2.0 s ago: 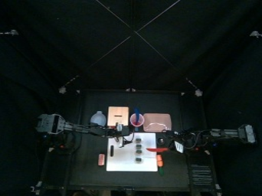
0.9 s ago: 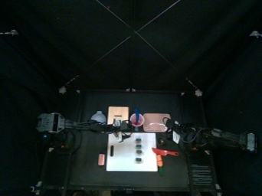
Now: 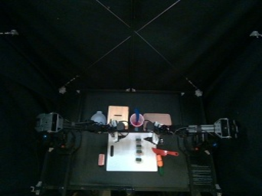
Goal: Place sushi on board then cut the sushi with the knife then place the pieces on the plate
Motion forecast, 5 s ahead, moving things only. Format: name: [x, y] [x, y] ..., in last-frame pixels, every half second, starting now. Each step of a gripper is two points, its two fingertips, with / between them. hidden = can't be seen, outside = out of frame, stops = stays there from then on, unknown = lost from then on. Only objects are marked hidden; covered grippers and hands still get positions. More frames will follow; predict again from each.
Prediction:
dark green sushi piece: [138, 141] [138, 141] [138, 141] [139, 140] [142, 138] [147, 134] [149, 126] [150, 124] stops
robot's right gripper: [147, 141]/[148, 132] [140, 143]/[142, 134] [140, 145]/[141, 136] [140, 145]/[141, 136] [140, 143]/[141, 138] [148, 137]/[149, 132] [151, 126]/[153, 122] [151, 127]/[154, 121] [146, 140]/[147, 132] [142, 149]/[143, 141] [141, 150]/[142, 143]

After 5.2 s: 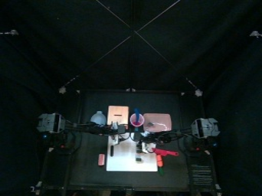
dark green sushi piece: [139, 146] [146, 138] [154, 126] [157, 122] stops
dark green sushi piece: [139, 152] [139, 152] [139, 152] [139, 152] [139, 152] [139, 152] [139, 152] [140, 150] [149, 138] [159, 126] [161, 125]
robot's right gripper: [141, 151]/[142, 143] [145, 144]/[146, 140] [155, 125]/[158, 121] [157, 126]/[162, 121] [152, 131]/[155, 124] [145, 152]/[145, 143] [141, 156]/[141, 148] [140, 156]/[140, 150] [147, 141]/[148, 137] [161, 126]/[164, 123] [164, 127]/[168, 122]

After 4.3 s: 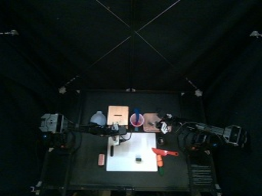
dark green sushi piece: [138, 160] [138, 160] [138, 160] [138, 160] [138, 160] [139, 158] [142, 151] [145, 144] [148, 136] [150, 128] [153, 120]
robot's right gripper: [157, 129]/[159, 125] [164, 126]/[167, 123] [164, 127]/[168, 122] [153, 143]/[154, 135] [144, 159]/[145, 151] [141, 164]/[141, 156] [141, 163]/[141, 156] [145, 153]/[146, 148] [152, 124]/[154, 120] [154, 121]/[157, 117] [154, 120]/[157, 115]

